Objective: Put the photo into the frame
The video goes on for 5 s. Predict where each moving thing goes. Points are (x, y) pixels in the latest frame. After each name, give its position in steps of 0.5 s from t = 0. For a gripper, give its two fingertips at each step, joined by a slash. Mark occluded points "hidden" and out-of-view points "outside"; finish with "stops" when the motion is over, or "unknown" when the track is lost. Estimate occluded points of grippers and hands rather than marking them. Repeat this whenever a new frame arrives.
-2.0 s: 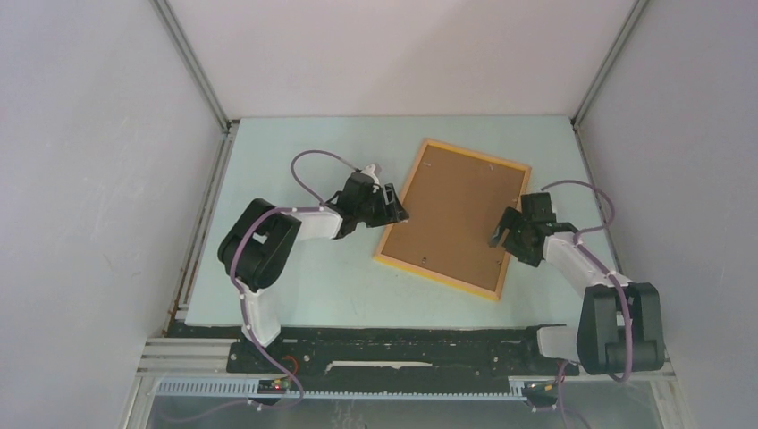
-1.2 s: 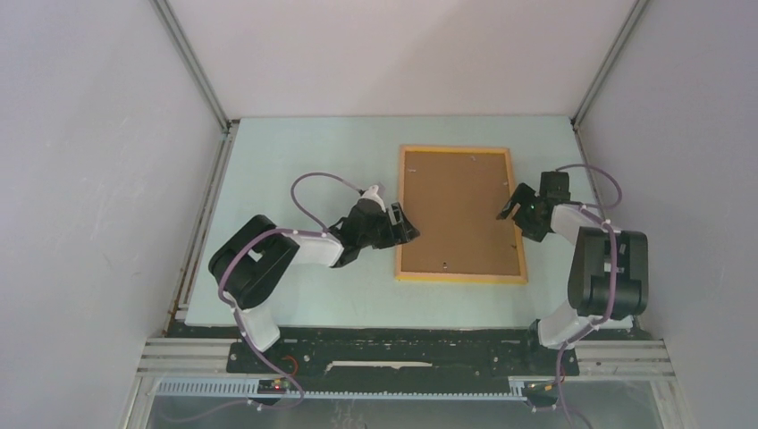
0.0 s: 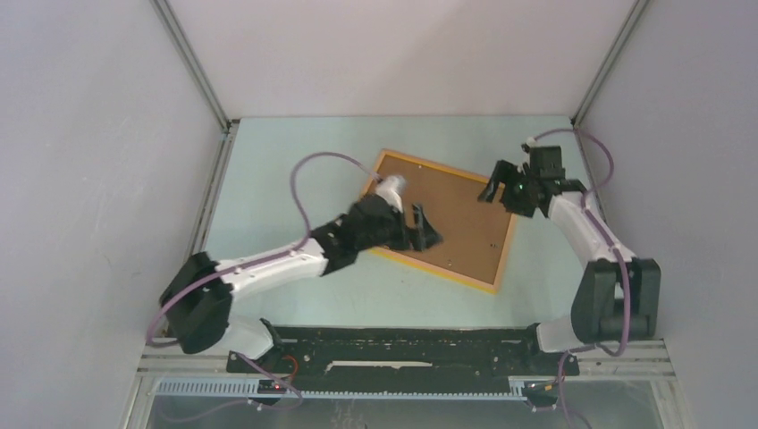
robot's left gripper: (414, 234)/(439, 236) (335, 188)/(357, 175) (354, 201)/(369, 191) (363, 196)/(371, 187) stops
robot's right gripper: (480, 198)/(505, 208) (501, 240)/(523, 256) (493, 234)/(514, 249) (491, 231)/(514, 244) (496, 235)/(515, 255) (501, 243)/(513, 264) (504, 247)/(513, 261) (504, 244)/(515, 252) (501, 242)/(515, 249) (503, 245)/(514, 250) (508, 247)/(514, 249)

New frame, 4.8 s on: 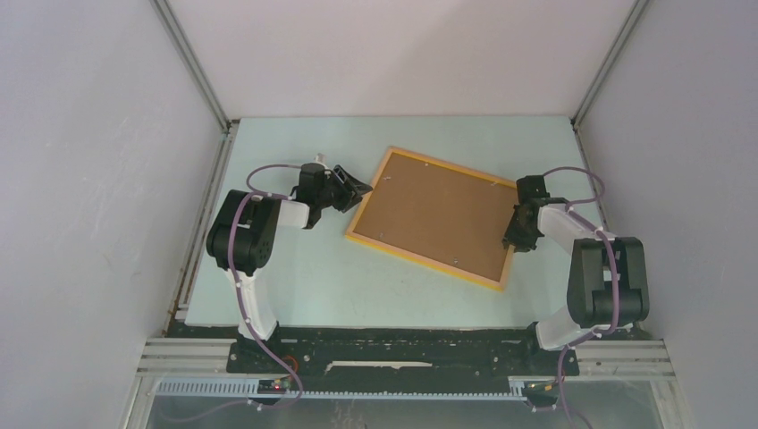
robot's left gripper: (363, 198)/(371, 188) (363, 198)/(371, 188) (362, 199)/(373, 186) (358, 206)/(369, 191) (377, 251)/(394, 240) (375, 261)/(401, 257) (352, 160)/(379, 150) (370, 186)/(392, 175) (380, 194)/(394, 181) (378, 216)/(389, 206) (380, 214)/(390, 205)
robot's right gripper: (507, 247)/(514, 249) (509, 247)/(514, 249) (500, 235)/(520, 246) (491, 222)/(512, 232) (482, 171)/(504, 178) (465, 167)/(490, 173) (486, 226)/(509, 240) (487, 221)/(504, 239) (479, 217)/(496, 234) (487, 209)/(503, 224) (488, 203)/(506, 217)

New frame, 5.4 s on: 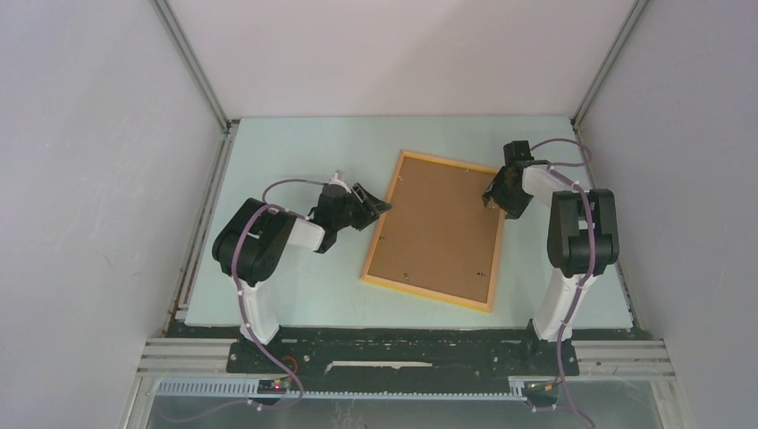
robot's right gripper: (488, 205)/(506, 217) (496, 207)/(505, 213) (499, 208)/(505, 211) (490, 206)/(507, 209) (483, 248)/(506, 255) (482, 272)/(500, 278) (483, 272)/(498, 277) (481, 273)/(497, 278) (488, 274)/(495, 276) (476, 267)/(496, 275) (480, 267)/(496, 274)

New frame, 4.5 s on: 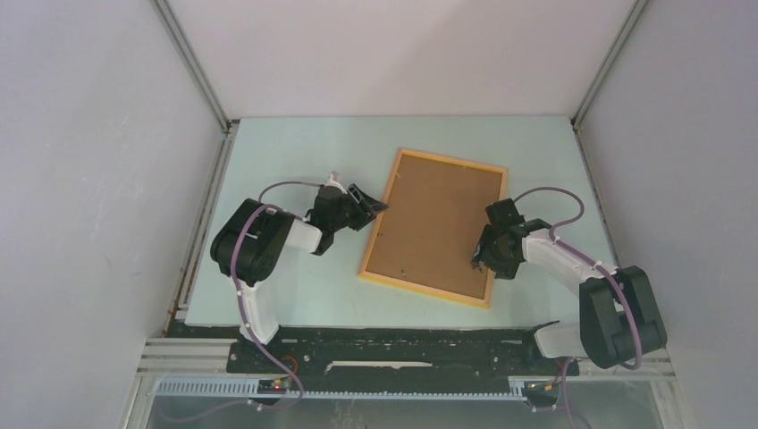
robot's left gripper: (377, 214)/(386, 205) (377, 214)/(386, 205) (377, 214)/(386, 205) (377, 214)/(386, 205) (376, 217)/(388, 205) (374, 225)/(390, 214) (383, 265)/(410, 263) (338, 194)/(366, 183) (343, 193)/(367, 182) (351, 195)/(371, 181) (350, 212)/(368, 195)
robot's right gripper: (476, 266)/(496, 275) (480, 266)/(496, 273) (492, 268)/(493, 269) (484, 260)/(501, 267) (477, 235)/(498, 244) (467, 206)/(490, 211) (448, 173)/(472, 176) (471, 233)/(496, 241) (487, 251)/(508, 267) (478, 232)/(499, 245) (485, 225)/(509, 235)

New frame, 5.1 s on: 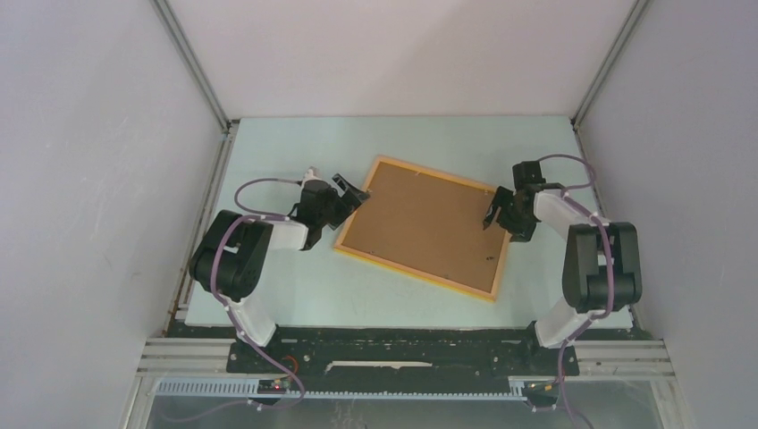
robot's left gripper: (350, 213)/(367, 196) (355, 216)/(372, 199) (356, 216)/(372, 199) (356, 217)/(372, 200) (356, 218)/(372, 201) (356, 217)/(372, 200) (356, 217)/(372, 201) (353, 216)/(370, 199) (337, 207)/(355, 191) (348, 238)/(371, 234) (365, 269)/(393, 275)
robot's right gripper: (485, 228)/(509, 239) (484, 250)/(507, 263) (499, 255)/(519, 269) (495, 263)/(512, 275) (495, 262)/(512, 274) (505, 266)/(512, 270) (507, 265)/(513, 269) (509, 256)/(518, 261) (507, 244)/(532, 260) (507, 241)/(533, 259) (497, 260)/(514, 273)

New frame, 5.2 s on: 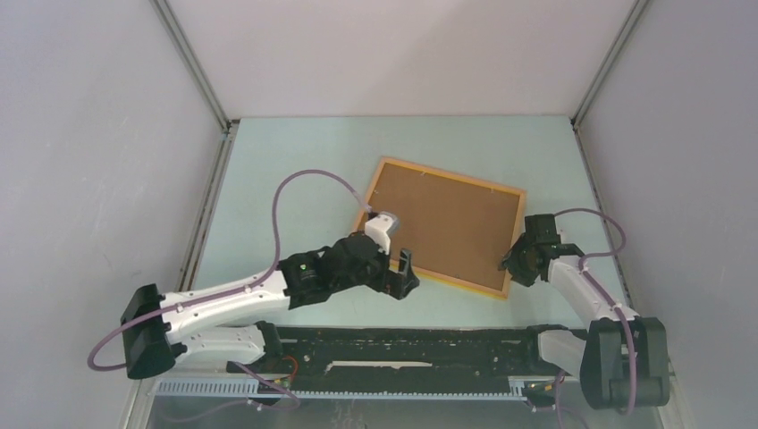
yellow wooden picture frame: (439, 224) (439, 224) (439, 222) (448, 216) (448, 214) (448, 214) (447, 214) (446, 210) (433, 193) (416, 171) (400, 150)
robot's left gripper: (388, 266)/(416, 280) (407, 261)/(433, 286) (422, 254)/(439, 287) (442, 249)/(455, 284) (453, 277)/(458, 312) (455, 262)/(460, 287) (466, 259)/(469, 278) (467, 261)/(468, 268) (454, 243)/(456, 251) (433, 201)/(440, 208) (388, 163)/(396, 166)
robot's right gripper: (501, 268)/(512, 277) (503, 275)/(511, 282) (504, 279)/(504, 279) (504, 280)/(504, 280) (505, 276)/(505, 276) (503, 278)/(503, 278) (503, 278)/(503, 278) (504, 268)/(504, 268) (504, 214)/(534, 227) (523, 203)/(555, 214) (512, 214)/(542, 226)

